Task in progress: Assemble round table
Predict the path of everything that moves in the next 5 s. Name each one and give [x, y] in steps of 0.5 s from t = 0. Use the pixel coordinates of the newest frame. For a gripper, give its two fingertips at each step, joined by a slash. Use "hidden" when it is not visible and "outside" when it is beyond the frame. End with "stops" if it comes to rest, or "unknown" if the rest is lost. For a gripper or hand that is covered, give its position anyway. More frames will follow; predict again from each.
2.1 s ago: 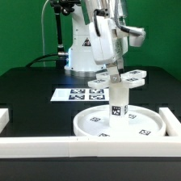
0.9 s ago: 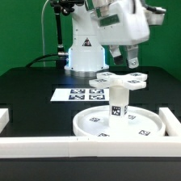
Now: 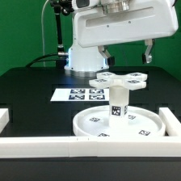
gripper: [114, 65]/[144, 62] [113, 66]/[143, 61] [113, 68]/[138, 61] [115, 71]/[128, 64] [117, 75]/[122, 69] [115, 83]/[121, 75] [114, 85]/[120, 77] [114, 84]/[119, 79] [106, 83]/[122, 79] [108, 83]/[129, 80] [108, 82]/[130, 81]

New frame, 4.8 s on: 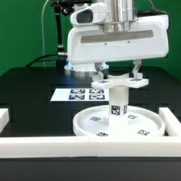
gripper: [108, 82]/[129, 81] [108, 82]/[129, 81] [110, 81]/[124, 81] [119, 81]/[122, 83] [121, 80]/[117, 83] [121, 71]/[122, 75] [118, 70]/[128, 72] [115, 67]/[142, 67] [112, 69]/[143, 66] [114, 69]/[143, 65] [114, 70]/[137, 65]

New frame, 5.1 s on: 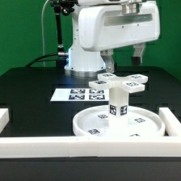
gripper: [114, 71]/[134, 65] [115, 73]/[124, 68] [117, 81]/[123, 74] [116, 85]/[121, 78] [116, 85]/[120, 80] [114, 85]/[121, 80] [110, 84]/[127, 81] [109, 84]/[130, 82] [110, 82]/[131, 83] [112, 81]/[129, 84] [114, 81]/[127, 84]

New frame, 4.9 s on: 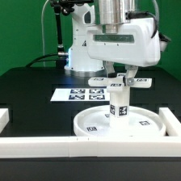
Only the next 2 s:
gripper: [114, 81]/[127, 84] [117, 81]/[121, 85] [124, 81]/[117, 85] [125, 81]/[115, 85] [127, 71]/[120, 77]

